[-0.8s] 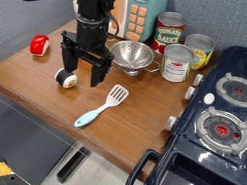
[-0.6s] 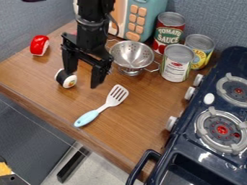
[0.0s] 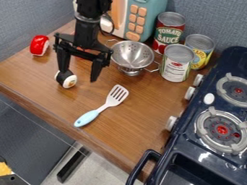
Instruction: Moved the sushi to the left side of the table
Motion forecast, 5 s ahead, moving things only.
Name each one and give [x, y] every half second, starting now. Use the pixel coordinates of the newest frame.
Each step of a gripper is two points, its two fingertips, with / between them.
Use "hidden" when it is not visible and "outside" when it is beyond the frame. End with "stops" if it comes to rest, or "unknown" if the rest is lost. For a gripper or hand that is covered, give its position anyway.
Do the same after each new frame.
black and white sushi roll: [66, 78] [66, 78] [66, 78] [64, 77] [57, 72] [52, 71] [49, 71] [51, 70] [58, 70] [56, 70] [54, 66]
black robot gripper: [64, 72]/[93, 81] [64, 76]/[93, 75] [56, 87]/[83, 78] [51, 87]/[78, 81] [42, 84]/[69, 79] [34, 82]/[62, 82] [26, 77]/[56, 81] [20, 67]/[43, 77] [22, 64]/[41, 78] [31, 56]/[53, 71] [33, 63]/[53, 75]

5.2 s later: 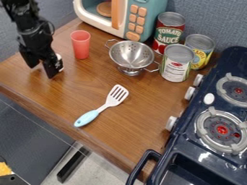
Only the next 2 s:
black and white sushi roll: [54, 64] [52, 59] stops
black robot gripper: [34, 67]/[51, 78] [35, 64]/[52, 74] [32, 66]/[49, 77] [44, 37]/[57, 55] [51, 41]/[63, 59]

